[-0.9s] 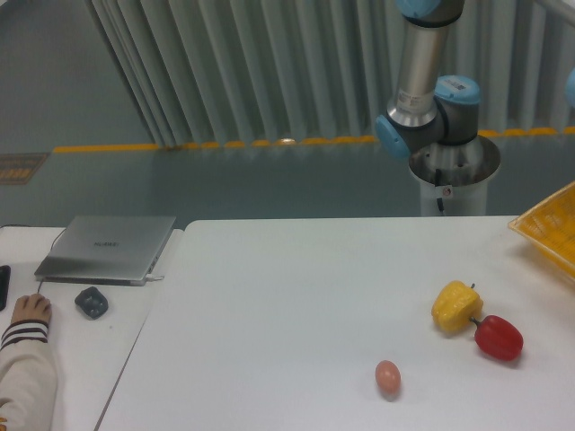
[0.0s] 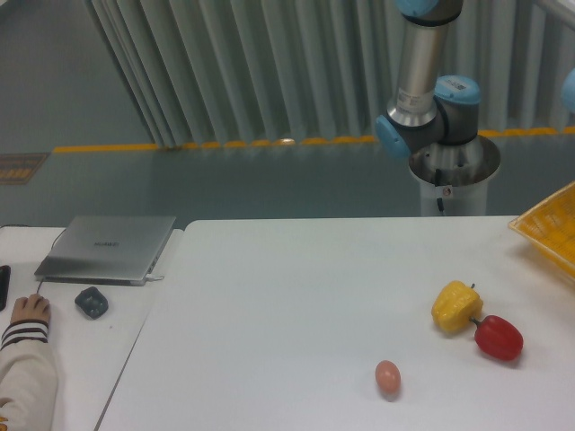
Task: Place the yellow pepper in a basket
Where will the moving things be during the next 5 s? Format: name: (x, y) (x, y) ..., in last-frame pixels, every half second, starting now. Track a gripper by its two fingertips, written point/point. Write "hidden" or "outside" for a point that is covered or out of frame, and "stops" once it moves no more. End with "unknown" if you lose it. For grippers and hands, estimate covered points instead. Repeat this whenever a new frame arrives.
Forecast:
yellow bell pepper: (456, 306) (456, 306) (456, 306) (456, 306) (456, 306) (456, 306) (452, 306) (444, 306) stops
gripper: outside outside outside/(548, 260) (518, 287)/(475, 263) (469, 282)/(434, 257) (473, 292)/(439, 267) (474, 297)/(440, 272) (479, 302)/(444, 277) (479, 307)/(444, 281) (472, 302)/(438, 277) (467, 298)/(428, 279)

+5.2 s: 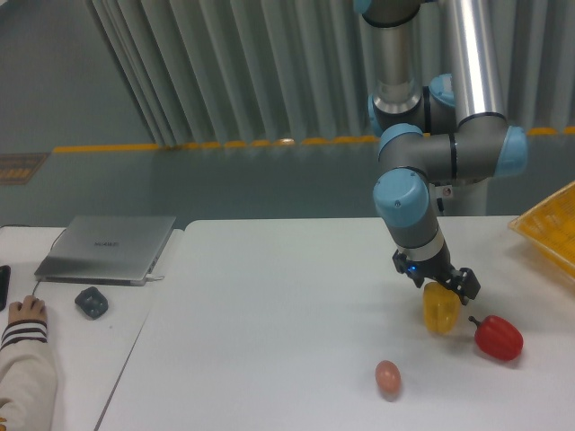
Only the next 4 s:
yellow bell pepper: (441, 307) (442, 310) (446, 312) (470, 283) (499, 261) hidden hidden hidden hidden
gripper: (464, 298)/(422, 283) (467, 307)/(424, 295) (460, 309)/(434, 302) (458, 285)/(442, 280) (563, 244)/(544, 239) outside outside outside outside

